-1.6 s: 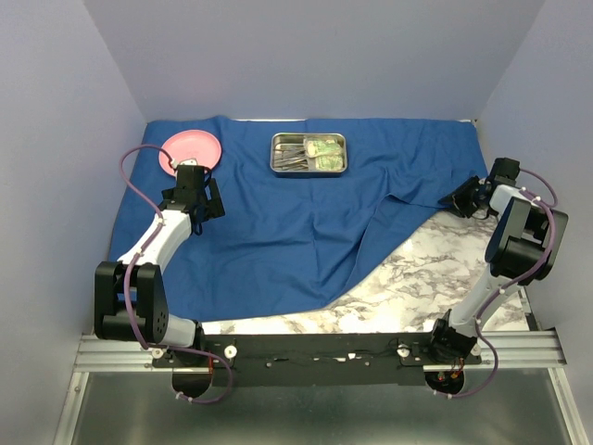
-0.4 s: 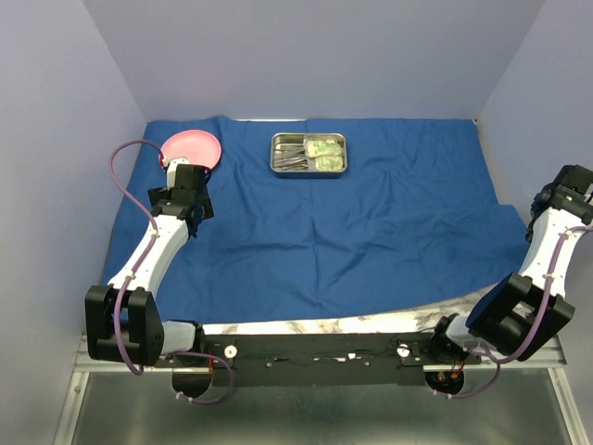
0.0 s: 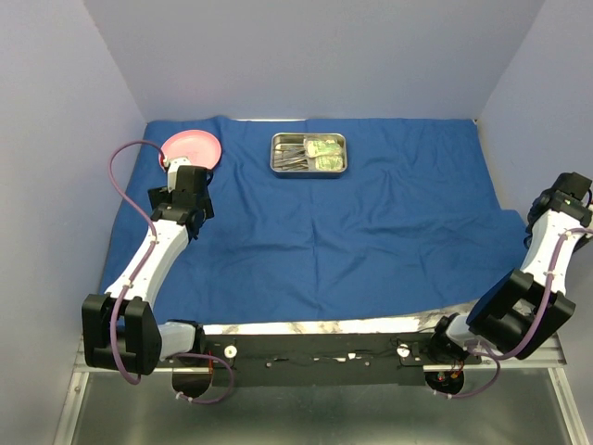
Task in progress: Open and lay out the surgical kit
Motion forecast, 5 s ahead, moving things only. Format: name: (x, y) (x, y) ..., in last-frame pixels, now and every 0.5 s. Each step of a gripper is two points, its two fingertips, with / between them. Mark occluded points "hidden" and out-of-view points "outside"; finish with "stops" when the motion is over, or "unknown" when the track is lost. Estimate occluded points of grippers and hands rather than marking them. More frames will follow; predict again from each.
robot's left gripper: (164, 218)/(196, 210) (181, 218)/(213, 213) (194, 237)/(225, 229) (195, 256)/(224, 244) (187, 260)/(215, 247) (171, 279)/(195, 260) (171, 291)/(193, 269) (161, 247)/(186, 227) (170, 238)/(198, 222) stops
robot's right gripper: (553, 268)/(557, 271) (472, 237)/(502, 251) (358, 275)/(386, 273) (336, 308)/(365, 300) (333, 322)/(363, 313) (351, 303)/(381, 302) (383, 245)/(407, 261) (407, 198)/(428, 217) (391, 178)/(413, 190) (381, 185)/(401, 200) (390, 170)/(411, 184)

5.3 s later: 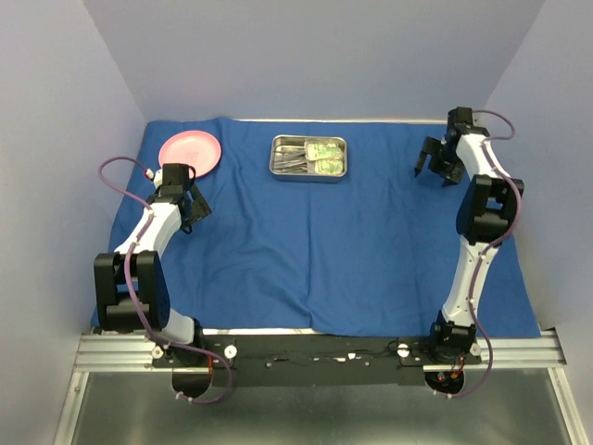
robot's left gripper: (174, 230)/(200, 215) (172, 226)/(199, 213) (172, 226)/(199, 212) (172, 226)/(199, 212) (173, 226)/(200, 213) (172, 227)/(199, 214) (170, 228)/(197, 214) (168, 224)/(195, 211) (165, 221)/(193, 208) (168, 223)/(195, 211) (164, 244)/(189, 230)
robot's right gripper: (418, 176)/(443, 185) (439, 192)/(462, 198) (429, 199)/(447, 202) (424, 198)/(441, 203) (442, 201)/(461, 204) (451, 194)/(469, 195) (455, 193)/(470, 193) (460, 193)/(468, 193) (463, 191)/(463, 191) (466, 185)/(466, 185) (467, 185)/(467, 185)

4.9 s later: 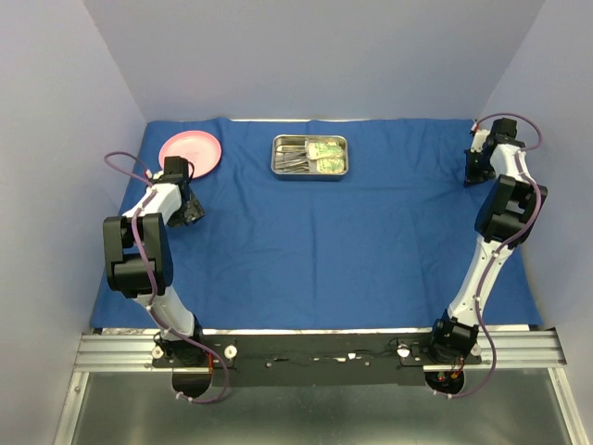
robot's left gripper: (165, 235)/(191, 222) (165, 255)/(188, 236) (161, 267)/(181, 246) (160, 226)/(183, 205) (185, 212)/(207, 195) (173, 225)/(191, 204) (163, 237)/(180, 214) (223, 174)/(245, 158) (227, 170)/(248, 157) (211, 175)/(232, 161) (214, 193)/(238, 180)
robot's right gripper: (466, 185)/(466, 185) (469, 186)/(469, 186) (473, 185)/(482, 186) (440, 161)/(464, 165) (393, 174)/(415, 182) (393, 177)/(414, 185) (391, 177)/(412, 185) (382, 183)/(401, 191) (378, 188)/(398, 194) (355, 173)/(376, 177) (343, 159)/(362, 162)

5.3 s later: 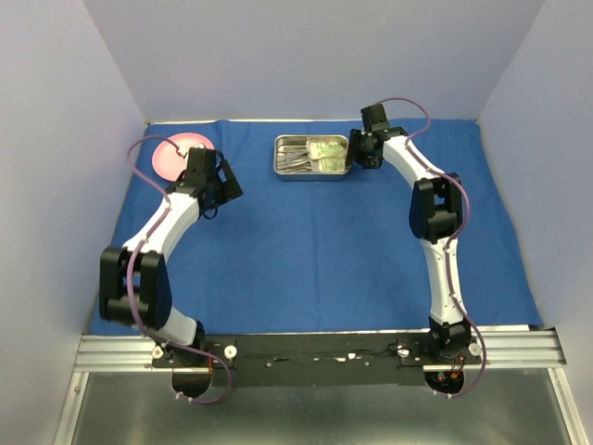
metal instrument tray: (311, 157) (357, 172) (402, 192) (420, 204) (421, 205) (436, 212) (444, 216) stops
pale green plastic packet: (326, 149) (373, 169) (420, 196) (439, 211) (439, 212) (449, 224) (456, 230) (458, 231) (458, 231) (457, 224) (401, 205)
pale green plastic packet: (331, 164) (371, 184) (410, 209) (426, 223) (426, 224) (432, 231) (436, 235) stops
robot's left gripper: (209, 205)/(236, 193) (183, 223)/(212, 212) (177, 223)/(206, 212) (177, 225)/(207, 213) (178, 225)/(207, 213) (178, 224)/(207, 213) (178, 224)/(207, 213) (178, 224)/(207, 213) (179, 224)/(208, 213) (187, 215)/(216, 205) (242, 180)/(272, 174)
robot's right gripper: (346, 165)/(362, 168) (378, 181)/(381, 181) (435, 234)/(439, 238) (425, 210)/(443, 219) (388, 205)/(398, 204) (409, 205)/(411, 205) (408, 205)/(427, 203) (460, 209)/(480, 218) (455, 229)/(465, 235) (459, 224)/(459, 224) (386, 191)/(386, 191)

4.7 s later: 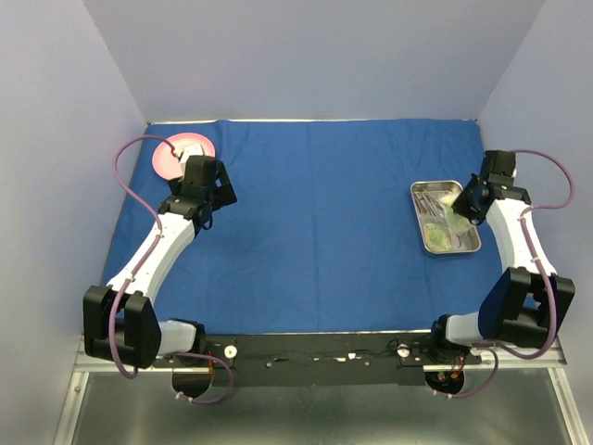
pale green plastic packet: (456, 213) (364, 199) (327, 197) (306, 190) (277, 181) (258, 175) (254, 174) (253, 175) stops
robot's left gripper: (197, 203)/(227, 193) (259, 180)/(288, 175) (295, 184)/(320, 181) (310, 181)/(310, 181) (268, 163)/(268, 163) (256, 165)/(256, 165) (240, 164)/(249, 167) (225, 144)/(250, 146) (248, 165)/(272, 164) (255, 181)/(276, 181) (243, 172)/(268, 173)
robot's right gripper: (455, 210)/(455, 210) (363, 191)/(363, 191) (323, 195)/(323, 195) (318, 195)/(319, 195) (325, 197)/(349, 200) (345, 212)/(370, 213) (351, 217)/(377, 217) (362, 213)/(389, 214) (412, 209)/(438, 219) (427, 226)/(451, 239) (437, 226)/(457, 239)

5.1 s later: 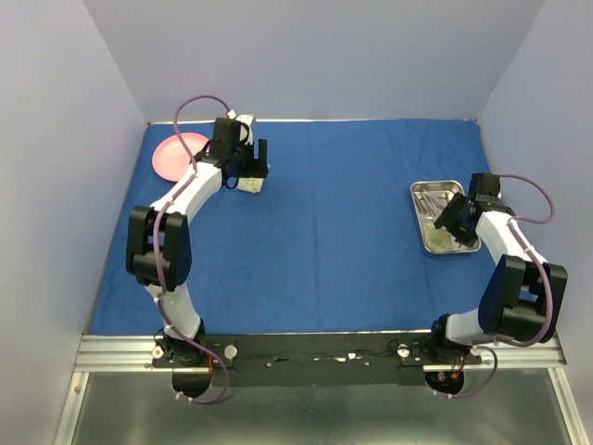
pale green plastic packet: (437, 236) (438, 237) (445, 218) (372, 197) (356, 201) (340, 206) (313, 185) (299, 178) (285, 171) stops
robot's left gripper: (241, 170)/(267, 171) (242, 185)/(268, 187) (262, 184)/(287, 184) (300, 175)/(324, 172) (333, 188)/(350, 189) (334, 193)/(334, 193) (314, 175)/(314, 175) (290, 177)/(290, 177) (279, 161)/(279, 161) (266, 162)/(282, 171) (262, 138)/(290, 143)
robot's right gripper: (439, 227)/(457, 239) (441, 235)/(449, 240) (451, 221)/(451, 221) (385, 195)/(385, 195) (351, 198)/(351, 198) (344, 203)/(347, 204) (357, 230)/(381, 234) (366, 241)/(393, 246) (369, 237)/(397, 243) (376, 231)/(404, 236) (421, 210)/(447, 222)

